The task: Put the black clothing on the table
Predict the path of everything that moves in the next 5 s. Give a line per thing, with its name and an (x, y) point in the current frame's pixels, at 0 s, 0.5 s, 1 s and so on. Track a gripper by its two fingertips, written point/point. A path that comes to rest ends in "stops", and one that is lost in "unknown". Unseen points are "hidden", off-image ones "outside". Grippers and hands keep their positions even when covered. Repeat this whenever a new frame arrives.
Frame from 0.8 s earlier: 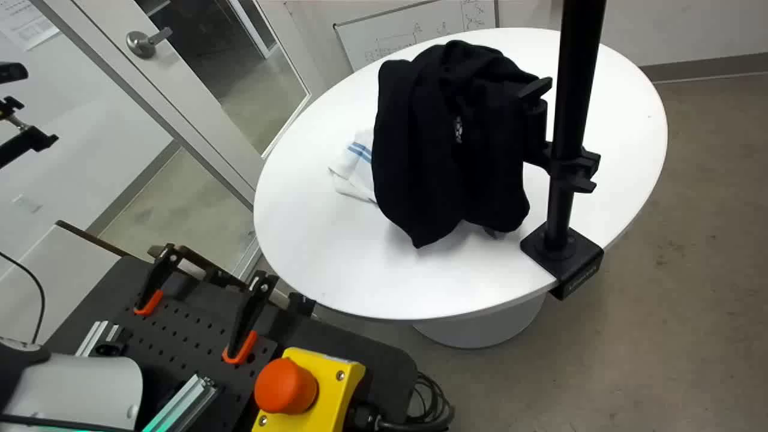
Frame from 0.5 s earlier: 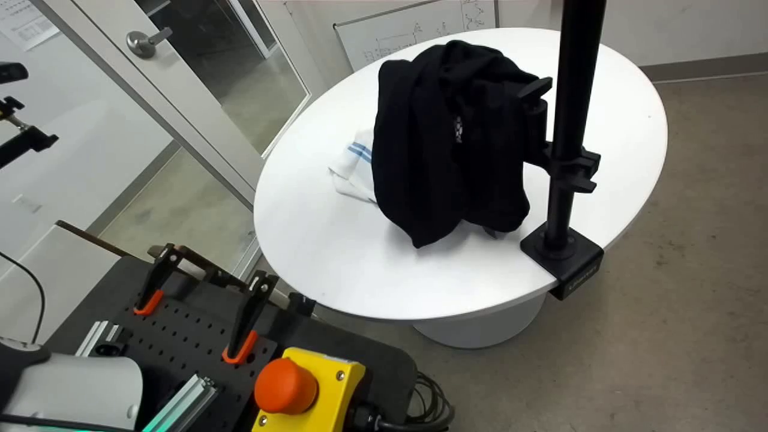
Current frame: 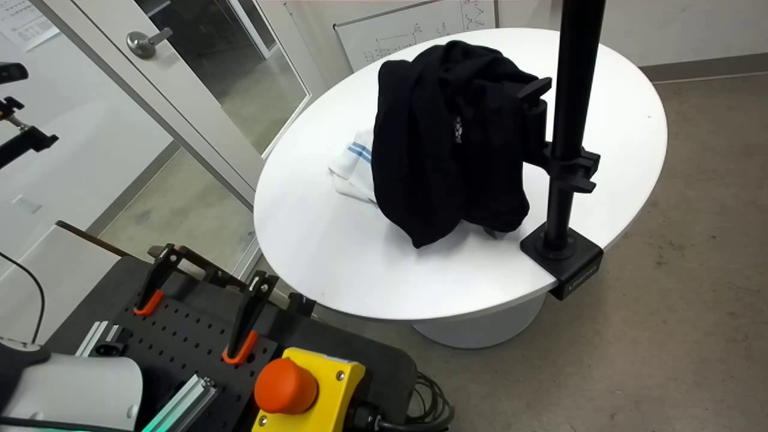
black clothing: (451, 139) (451, 139) (451, 139) (451, 139) (451, 139) (452, 140) (452, 140) (449, 129) (431, 99) (356, 74) (285, 64)
black robot gripper: outside outside outside (397, 38)/(455, 35) (400, 60)/(453, 58) (408, 70)/(444, 69) (418, 74)/(434, 73) (417, 54)/(426, 52) outside outside outside

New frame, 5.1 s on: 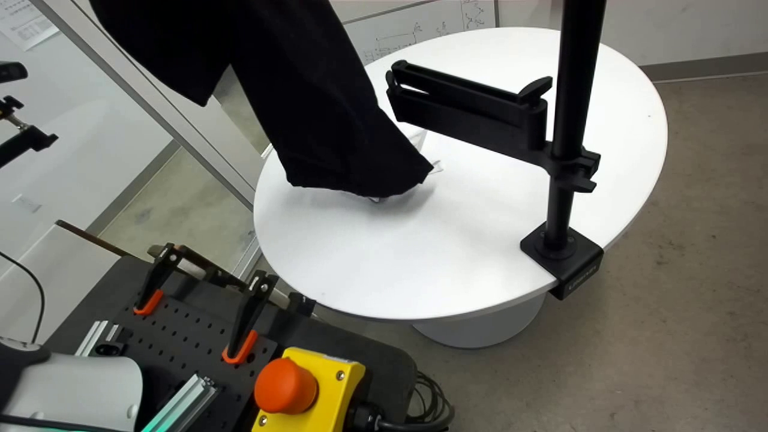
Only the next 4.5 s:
black clothing: (266, 62) (219, 74) (174, 77) (130, 78) (142, 82) (215, 97) (260, 112) (291, 140) (306, 187) (306, 187)
black robot gripper: outside outside outside outside outside outside outside (192, 46)/(221, 32) (172, 36)/(230, 14) (172, 36)/(236, 17)

